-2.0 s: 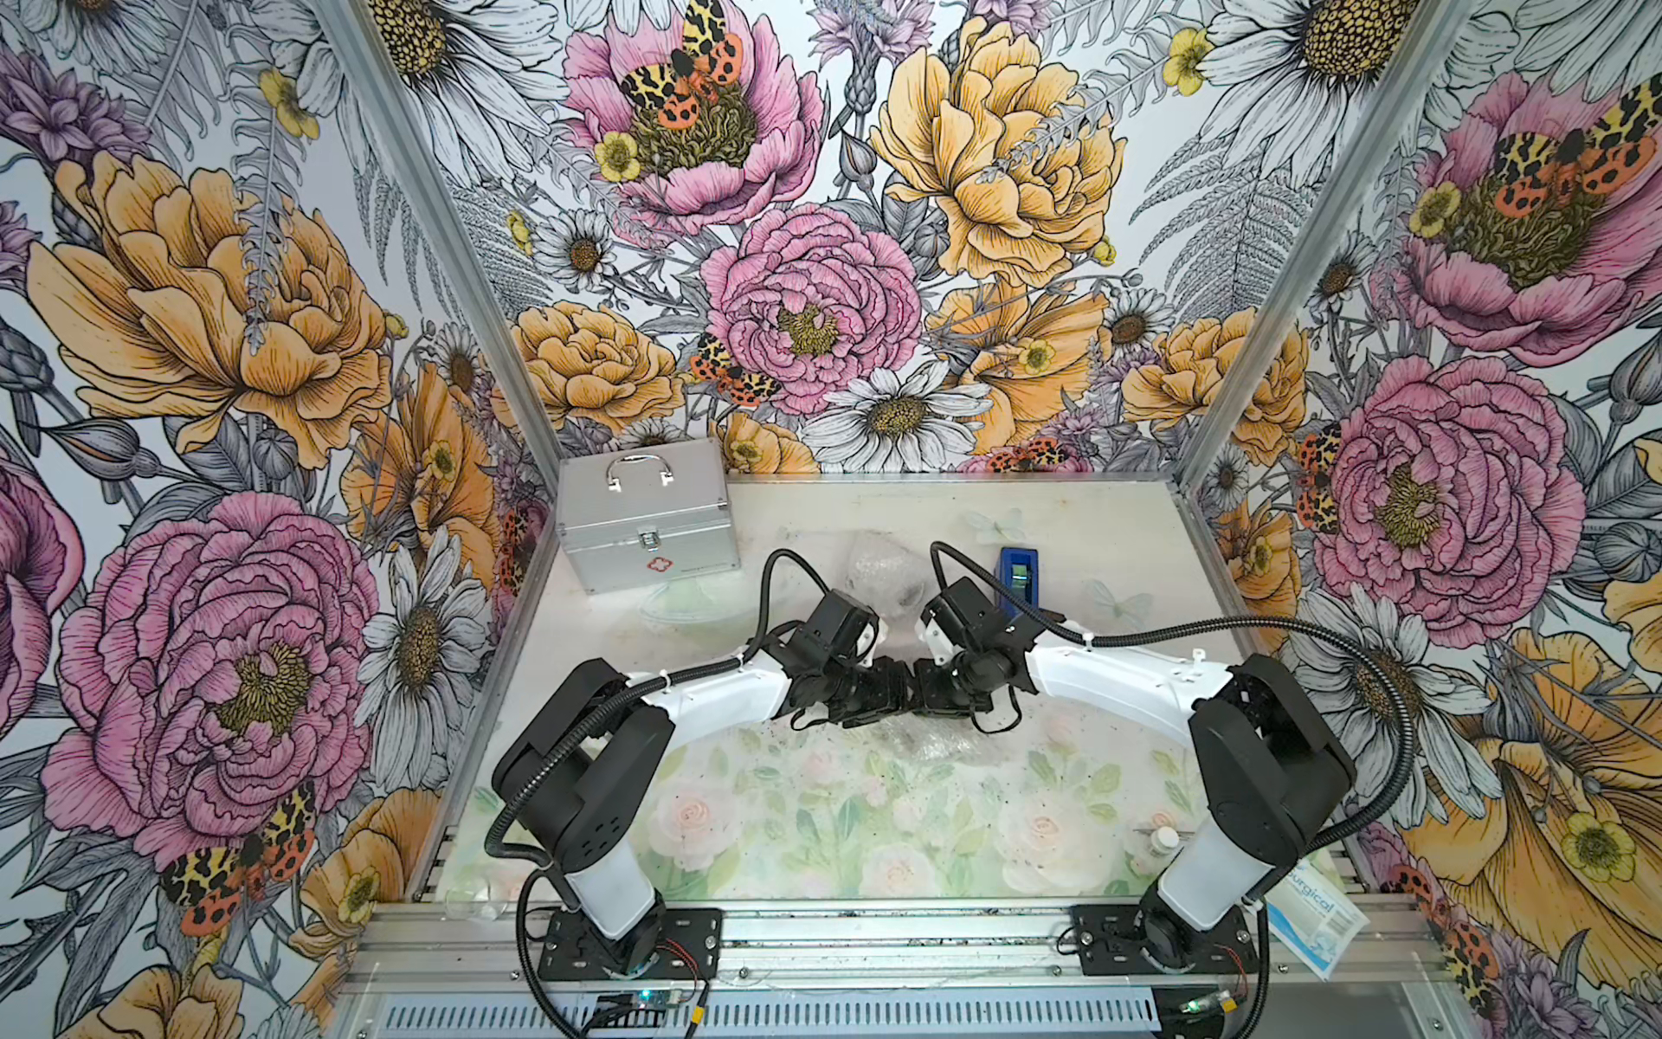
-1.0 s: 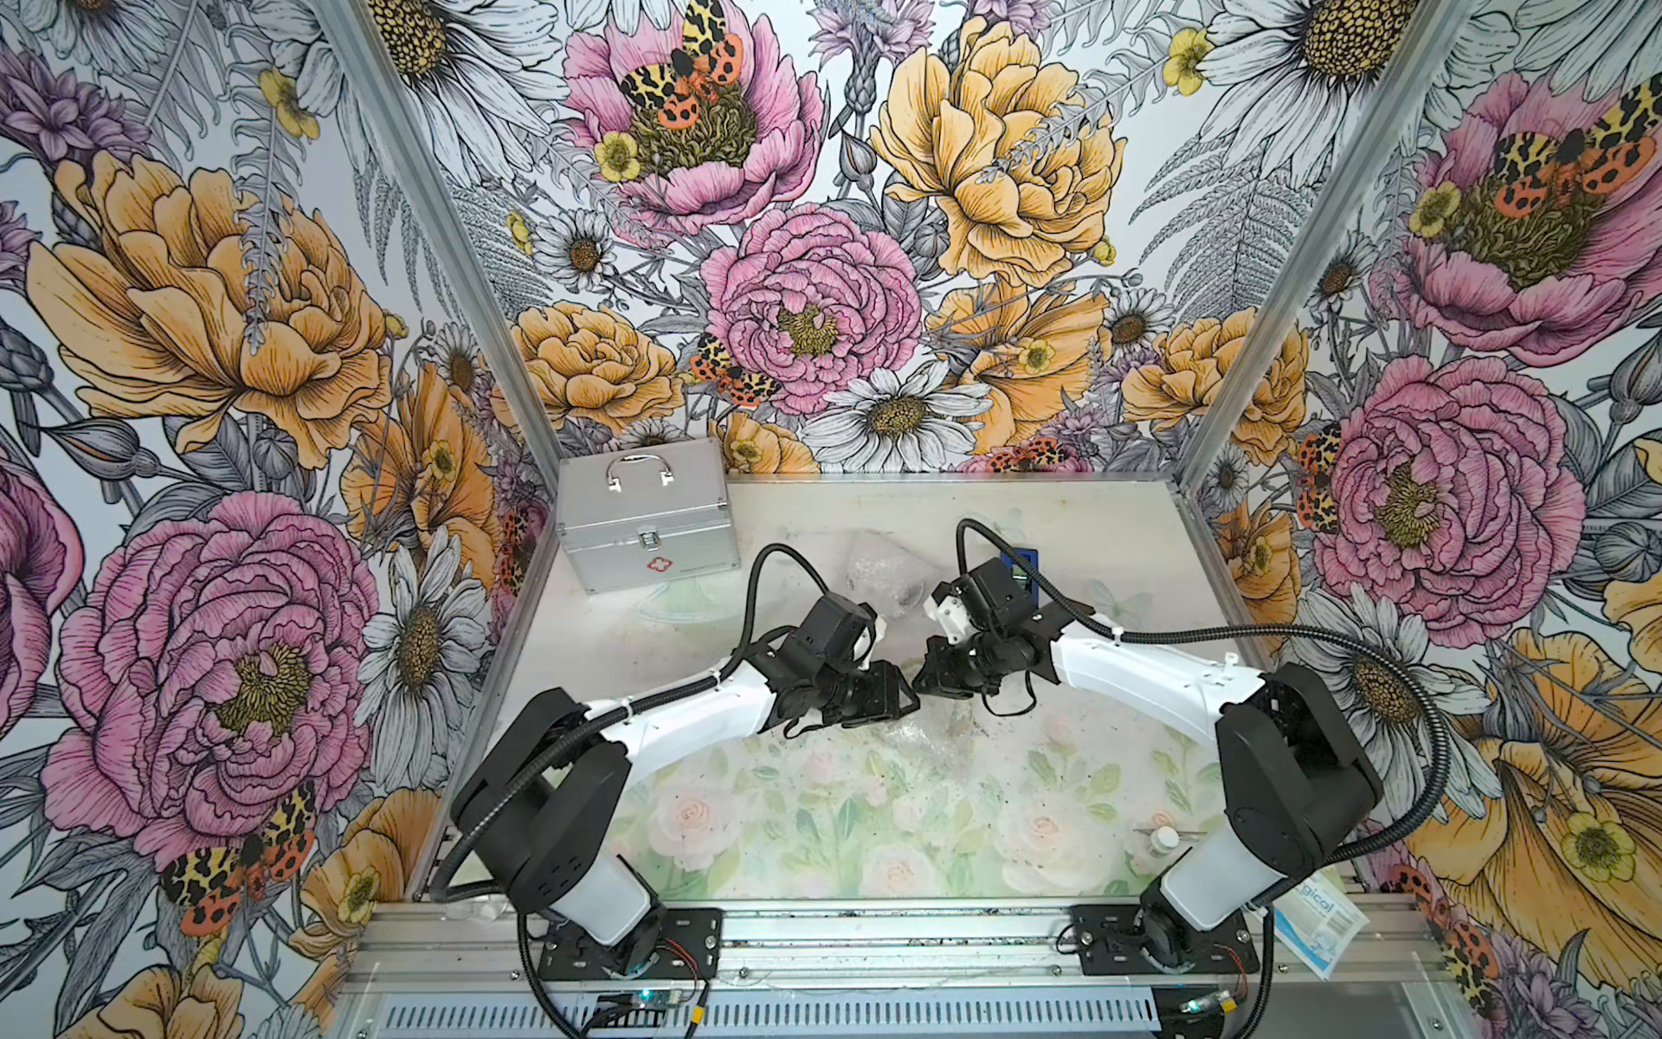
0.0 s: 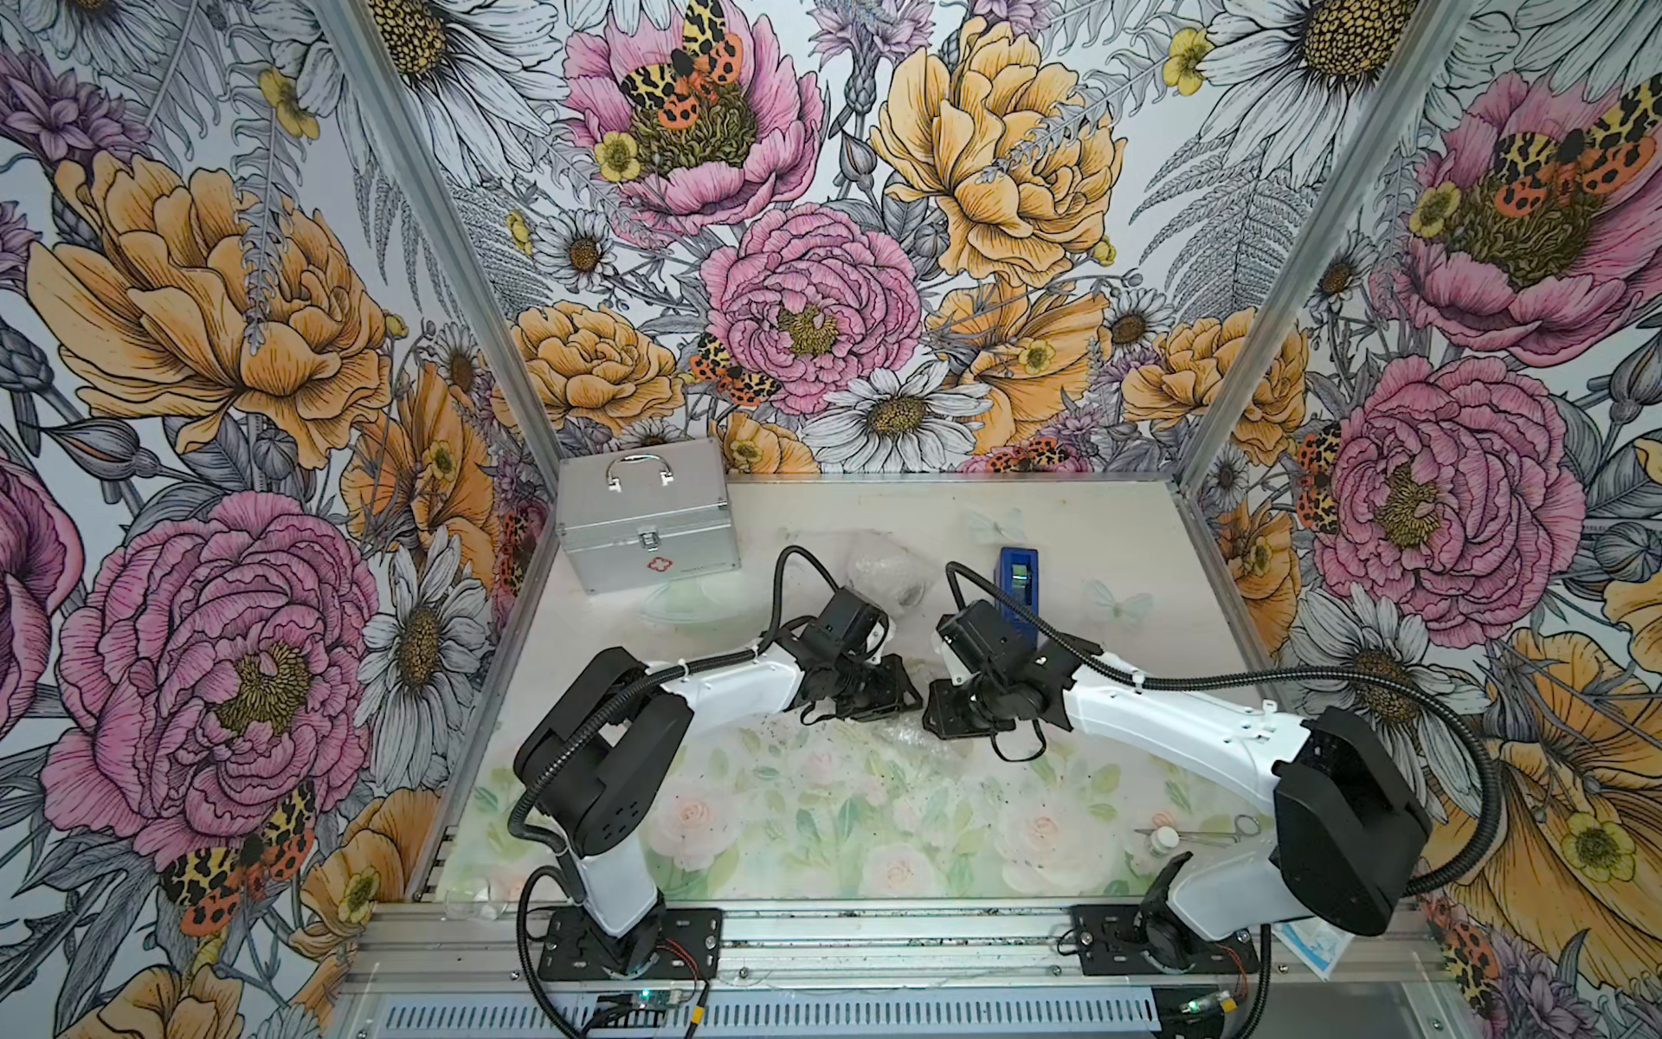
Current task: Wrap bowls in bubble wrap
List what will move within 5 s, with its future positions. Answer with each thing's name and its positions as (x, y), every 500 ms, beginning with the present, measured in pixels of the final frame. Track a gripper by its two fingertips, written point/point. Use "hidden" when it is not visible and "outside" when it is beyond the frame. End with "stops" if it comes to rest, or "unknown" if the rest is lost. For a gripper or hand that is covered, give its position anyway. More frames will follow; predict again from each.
robot's left gripper: (907, 708)/(921, 704) (897, 706)/(927, 698) (847, 736)/(891, 713) (874, 713)/(901, 692) (886, 704)/(905, 692) (882, 703)/(904, 694) (864, 704)/(901, 692) (858, 716)/(896, 689) (891, 707)/(915, 689) stops
robot's right gripper: (925, 722)/(945, 721) (937, 711)/(938, 711) (916, 713)/(917, 713) (915, 710)/(916, 710) (911, 657)/(939, 661) (916, 665)/(937, 662) (932, 678)/(933, 678) (936, 690)/(937, 690) (936, 688)/(937, 688) (1004, 606)/(1031, 619) (1033, 596)/(1045, 606)

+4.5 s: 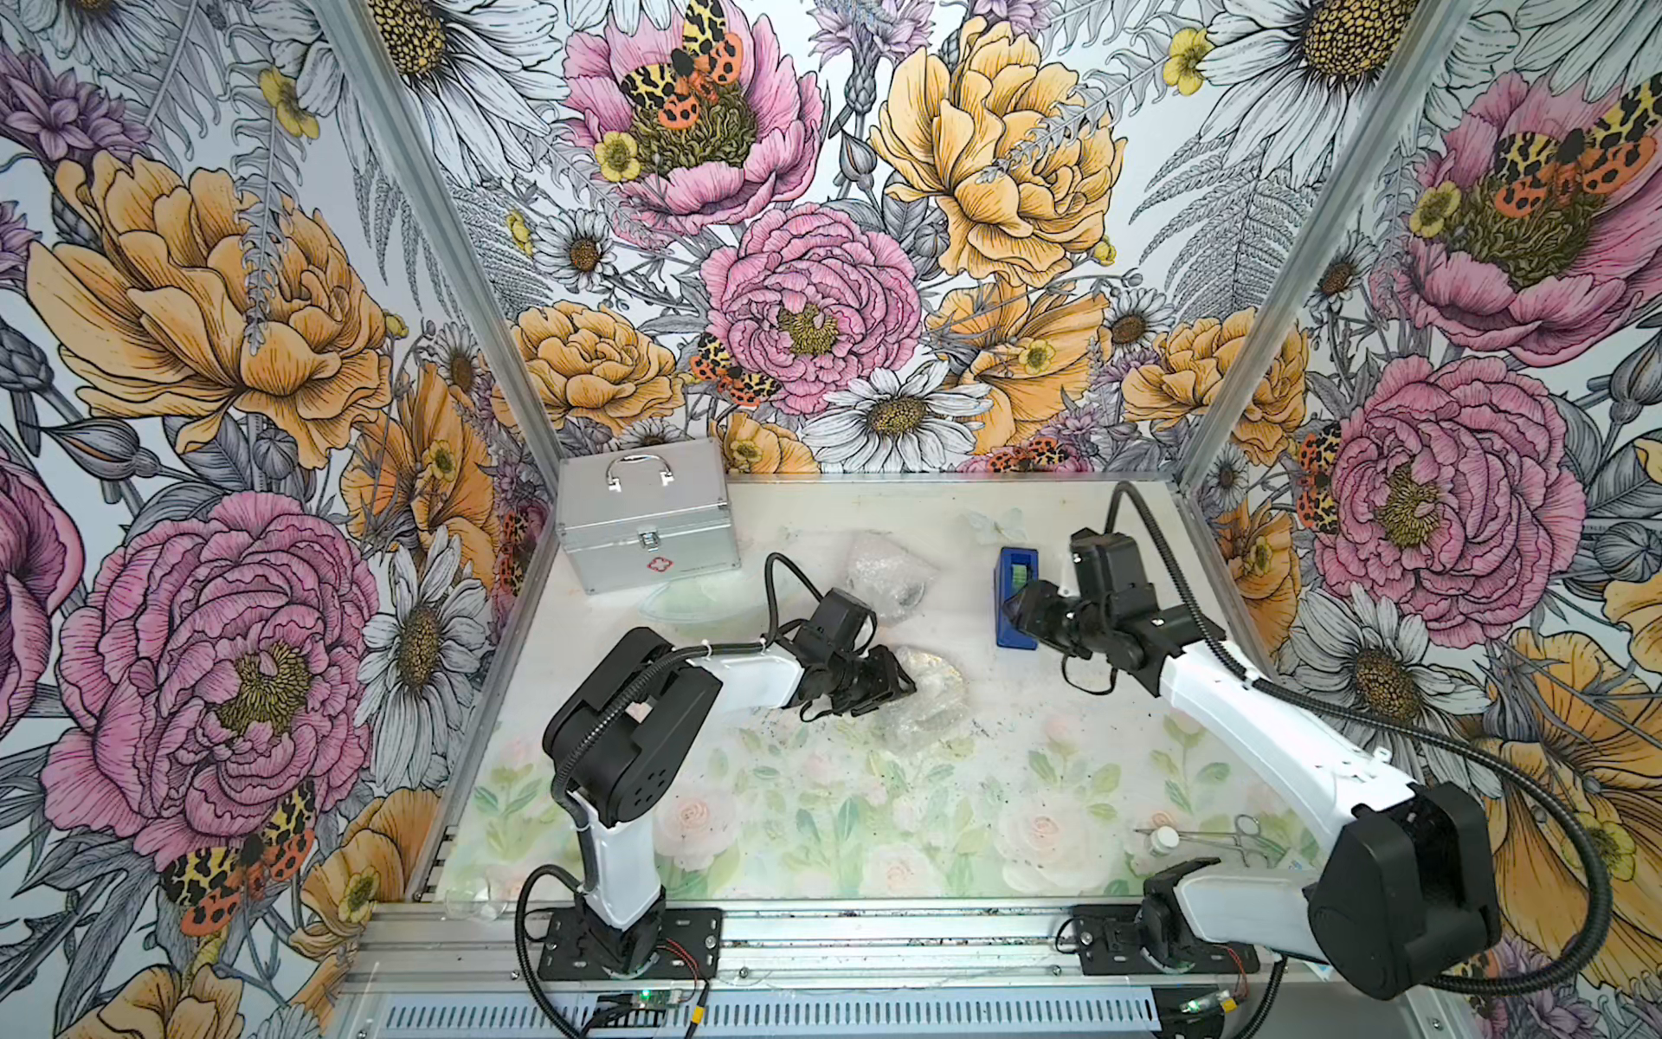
robot's right gripper: (1004, 607)/(1031, 619) (1033, 596)/(1045, 606) (1014, 593)/(1025, 603) (1009, 595)/(1019, 604) (1015, 591)/(1023, 599) (1015, 592)/(1022, 600) (1013, 590)/(1020, 599) (1015, 598)/(1016, 599) (1014, 587)/(1015, 588) (1016, 576)/(1017, 576) (1020, 605)/(1020, 606)

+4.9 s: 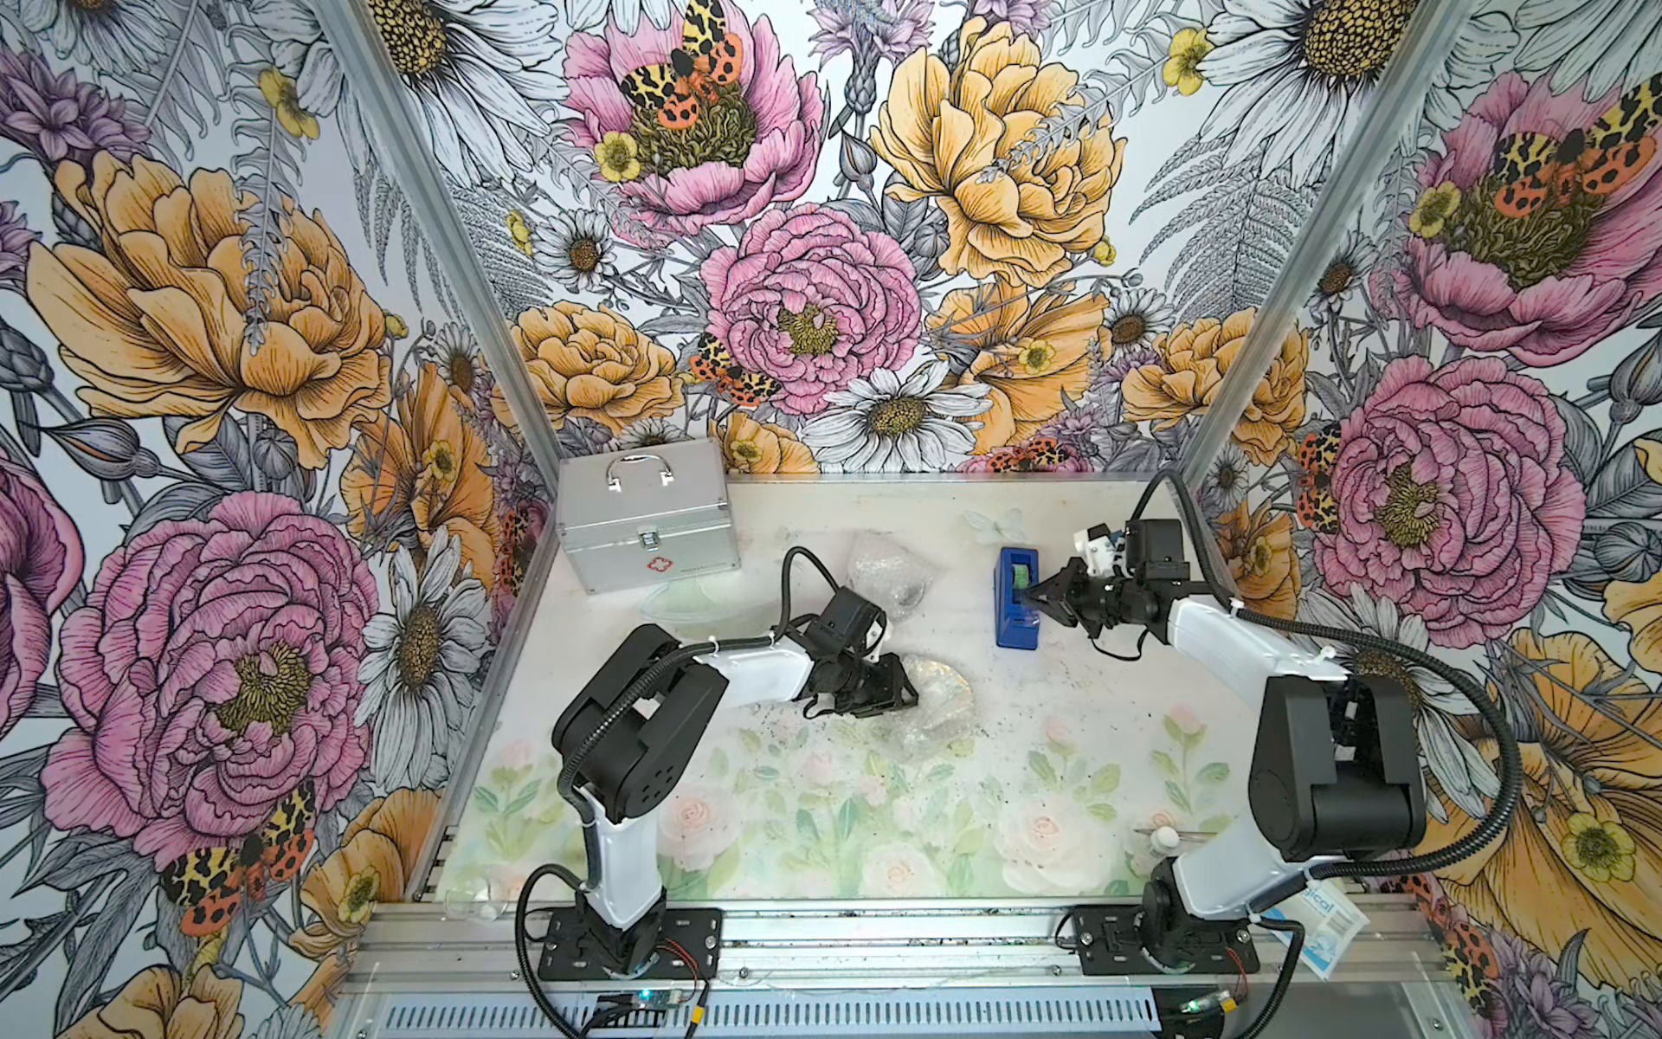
robot's left gripper: (902, 707)/(919, 703) (902, 708)/(920, 704) (902, 710)/(919, 705) (902, 710)/(919, 706) (902, 709)/(918, 705) (901, 710)/(919, 705) (901, 710)/(919, 705) (901, 710)/(919, 705) (892, 702)/(923, 694) (921, 679)/(936, 676) (933, 697)/(942, 695)
robot's right gripper: (1021, 595)/(1022, 596) (1016, 642)/(1017, 643) (1019, 651)/(1020, 651) (1035, 647)/(1036, 648) (1033, 668)/(1034, 668) (927, 677)/(928, 677) (915, 697)/(915, 698) (928, 706)/(928, 706) stops

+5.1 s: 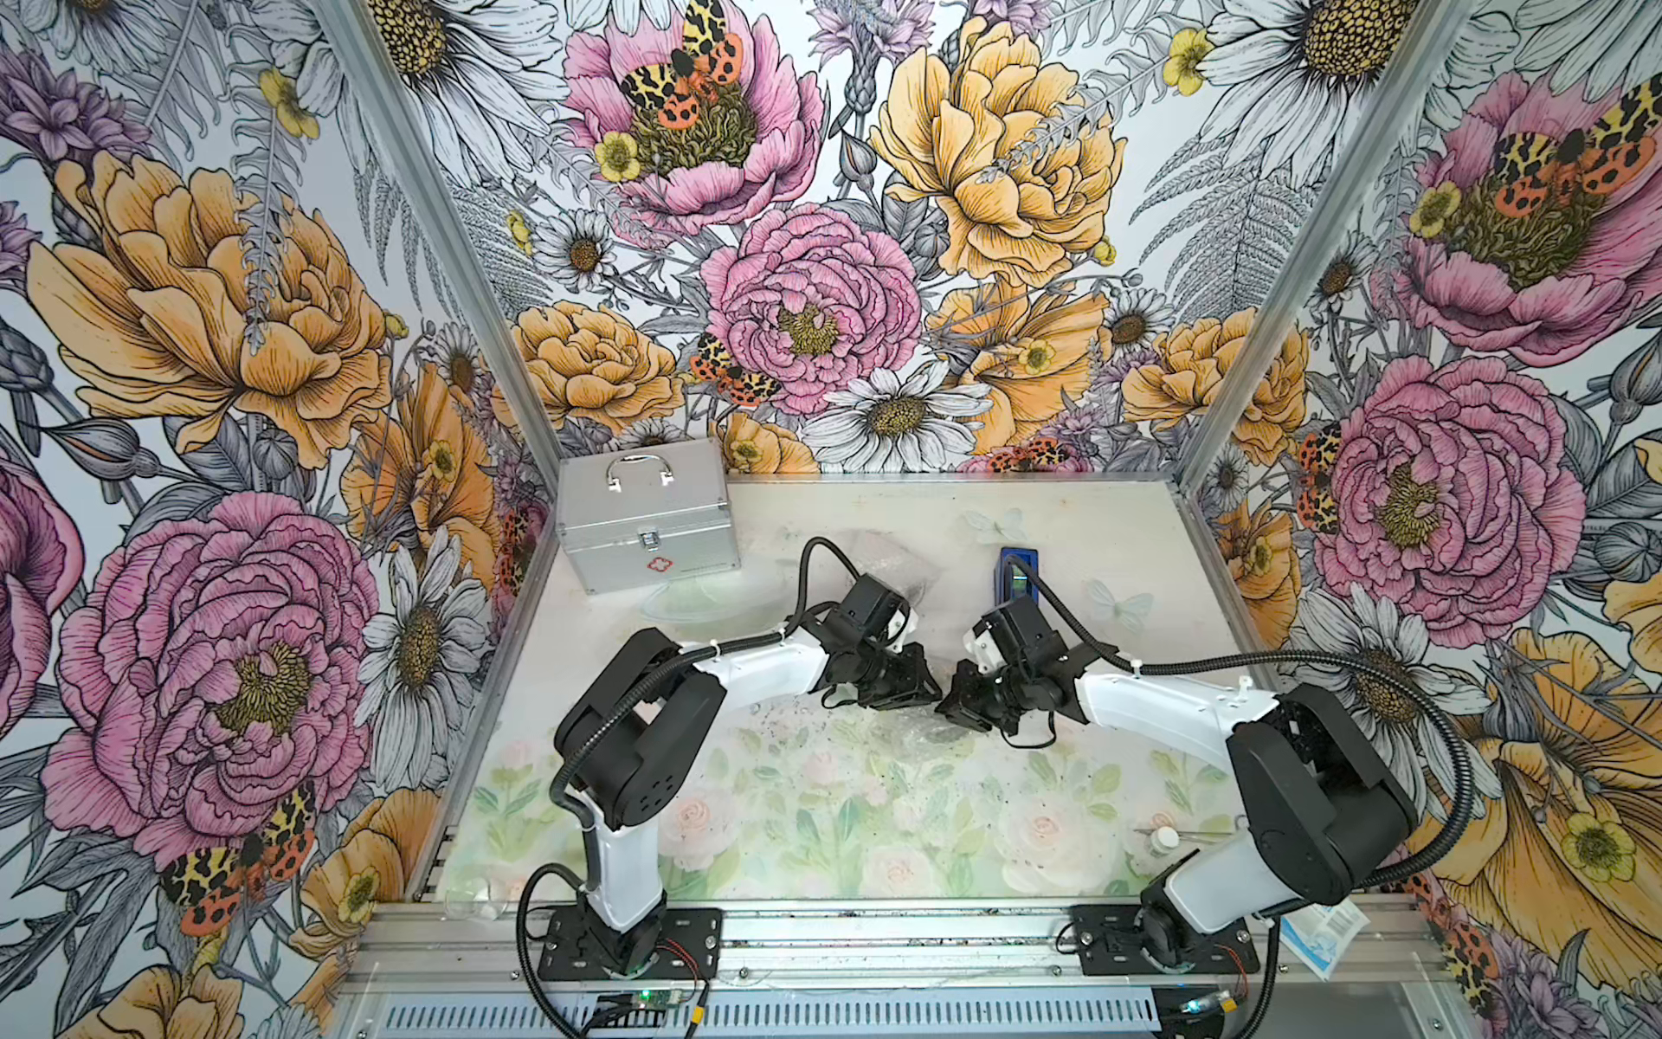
robot's left gripper: (932, 699)/(942, 696) (938, 698)/(947, 695) (941, 699)/(949, 697) (941, 701)/(950, 698) (942, 701)/(953, 698) (935, 692)/(960, 684) (889, 669)/(920, 655) (877, 712)/(907, 700) (885, 713)/(909, 703) (896, 706)/(906, 701) (885, 688)/(892, 684)
robot's right gripper: (936, 714)/(936, 715) (935, 710)/(945, 714) (941, 689)/(948, 690) (941, 717)/(942, 717) (946, 717)/(947, 718) (951, 720)/(952, 720) (937, 691)/(937, 691) (944, 690)/(945, 690) (939, 682)/(940, 682) (940, 715)/(941, 716) (990, 650)/(1015, 657)

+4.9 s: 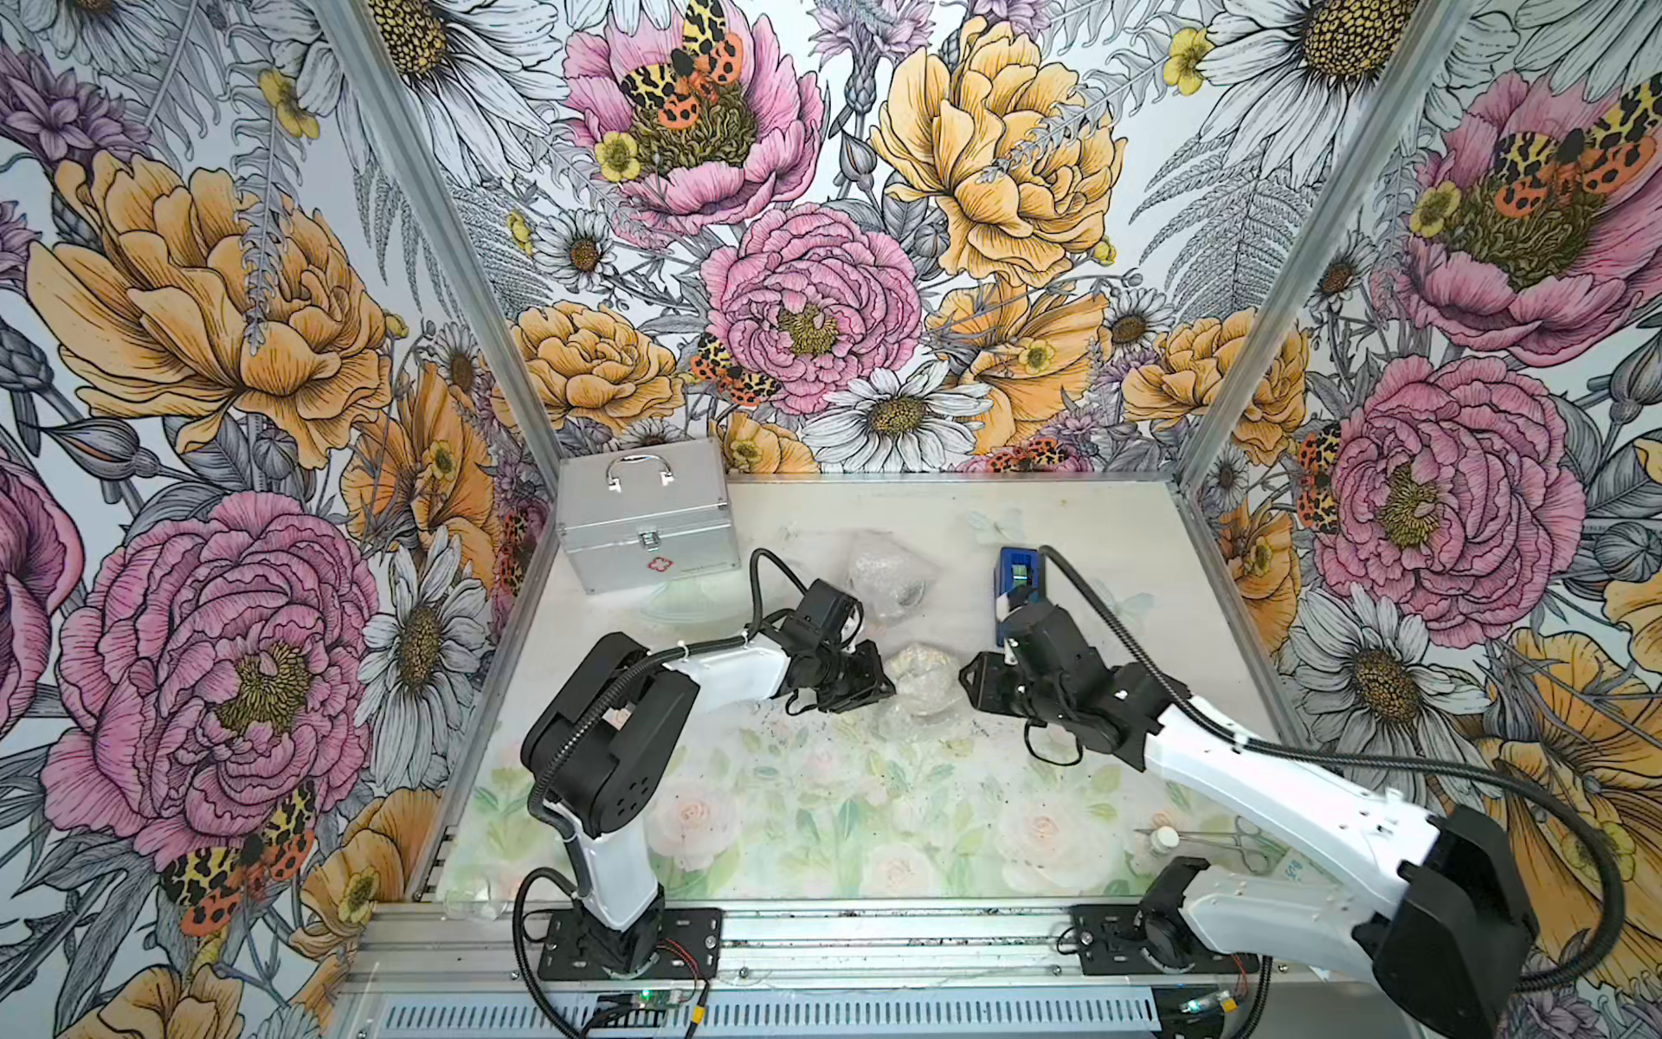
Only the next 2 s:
robot's left gripper: (887, 694)/(894, 691) (857, 682)/(889, 671) (667, 591)/(729, 562) (588, 657)/(653, 633) (620, 626)/(683, 614)
robot's right gripper: (964, 673)/(984, 677) (1106, 655)/(1146, 672) (1178, 655)/(1229, 683) (1128, 613)/(1180, 629) (1098, 600)/(1165, 613)

